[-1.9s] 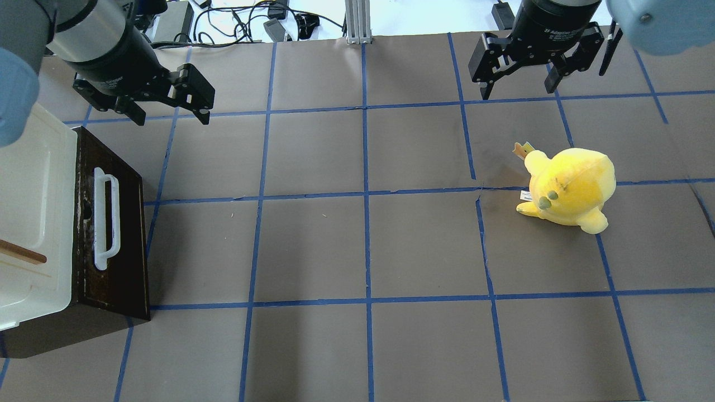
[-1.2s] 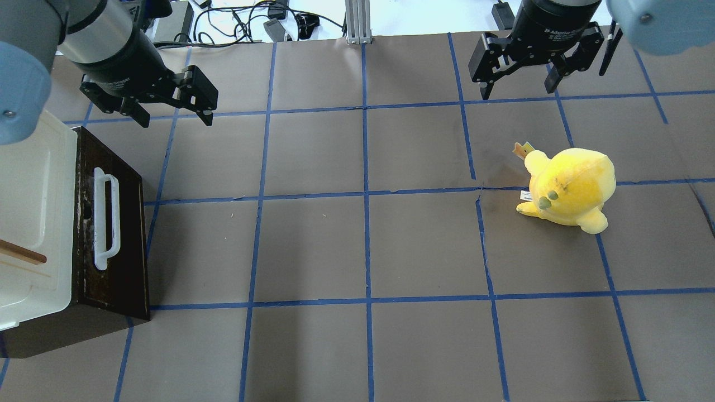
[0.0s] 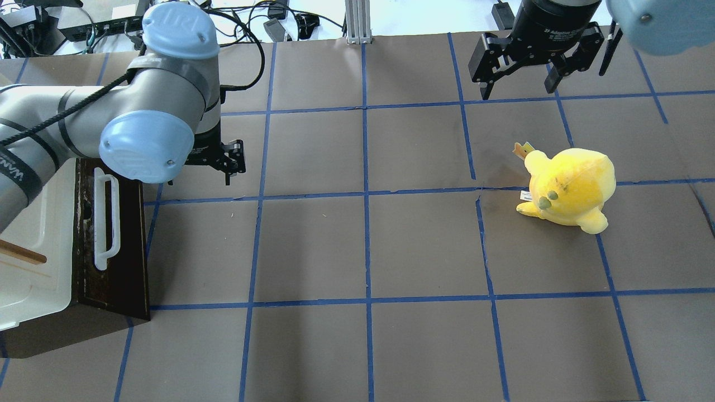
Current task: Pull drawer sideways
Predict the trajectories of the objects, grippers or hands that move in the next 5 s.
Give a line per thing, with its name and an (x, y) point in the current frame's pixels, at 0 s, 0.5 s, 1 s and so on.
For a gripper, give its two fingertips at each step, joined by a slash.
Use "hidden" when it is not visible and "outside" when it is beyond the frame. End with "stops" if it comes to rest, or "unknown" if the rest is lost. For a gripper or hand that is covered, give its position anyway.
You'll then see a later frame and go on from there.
robot's left gripper: (175, 181)/(226, 181) (143, 198)/(193, 207) (113, 198)/(160, 215) (101, 195)/(145, 216) (101, 191)/(141, 213) (99, 188)/(130, 207) (101, 191)/(127, 208) (101, 195)/(124, 209) (96, 198)/(118, 212) stops

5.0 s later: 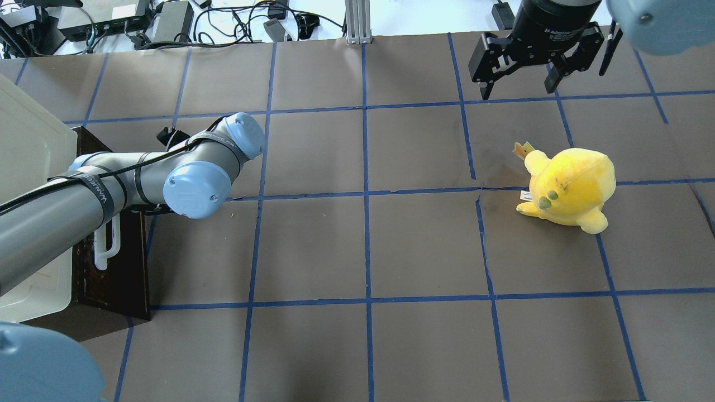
dark wooden drawer with white handle: (69, 224) (69, 224) (69, 224) (69, 224) (74, 223) (85, 220) (98, 217) (117, 214) (128, 212) stops
robot's left gripper: (99, 199)/(118, 210) (101, 201)/(118, 212) (103, 204)/(117, 212) (105, 203)/(116, 210) (105, 203)/(116, 209) (114, 198)/(124, 204) (136, 192)/(146, 198) (159, 184)/(169, 191) (170, 185)/(180, 191) stops

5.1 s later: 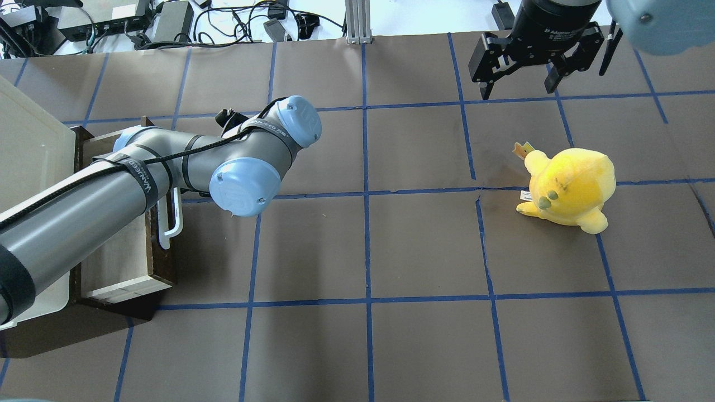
robot's left gripper: (167, 183)/(177, 190) (166, 184)/(176, 191) (165, 185)/(175, 191) (164, 184)/(174, 191) (160, 183)/(179, 196) (154, 176)/(188, 199) (167, 161)/(209, 186) (186, 135)/(238, 153) (174, 124)/(231, 126) (159, 127)/(217, 126) (159, 127)/(216, 127)

